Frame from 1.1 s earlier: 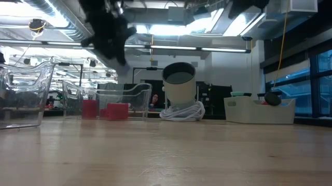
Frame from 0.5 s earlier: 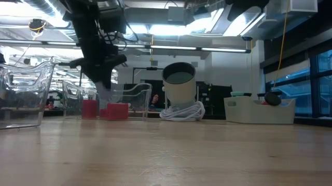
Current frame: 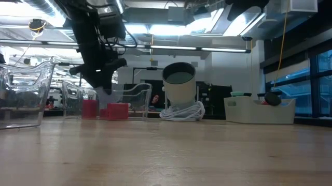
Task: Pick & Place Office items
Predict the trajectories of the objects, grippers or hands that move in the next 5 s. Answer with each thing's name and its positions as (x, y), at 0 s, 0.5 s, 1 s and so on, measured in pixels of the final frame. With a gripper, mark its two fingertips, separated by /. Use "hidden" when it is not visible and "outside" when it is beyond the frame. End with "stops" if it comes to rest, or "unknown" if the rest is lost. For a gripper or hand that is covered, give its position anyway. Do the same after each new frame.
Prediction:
gray-lavender box: (106, 97) (101, 104) (100, 106) (95, 111) stops
robot's left gripper: (104, 94)/(109, 94) (101, 102)/(106, 102) (100, 104)/(107, 104) (101, 91)/(109, 90) (103, 42)/(109, 38) (74, 21)/(79, 13) (72, 35)/(75, 28) (90, 41)/(91, 34) (95, 50)/(95, 43) stops
robot's right gripper: (224, 4)/(226, 19) (224, 4)/(226, 19) (224, 4)/(226, 19) (231, 2)/(228, 20) (251, 4)/(236, 17) (262, 10)/(255, 24) (267, 42)/(261, 54) (268, 63)/(263, 74) (267, 75)/(262, 87) (262, 70)/(258, 82) (256, 73)/(260, 86)

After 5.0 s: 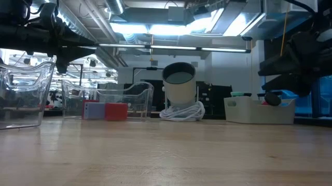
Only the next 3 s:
robot's left gripper: (95, 52)/(95, 45) (95, 52)/(95, 45) (95, 50)/(94, 43) (93, 46)/(94, 40) (88, 52)/(90, 47) (77, 56)/(81, 52) (77, 56)/(81, 52)
robot's right gripper: (256, 73)/(260, 86) (255, 73)/(261, 81) (264, 66)/(259, 80) (258, 41)/(256, 60) (252, 44)/(256, 61) (254, 52)/(263, 65) (254, 52)/(263, 65)

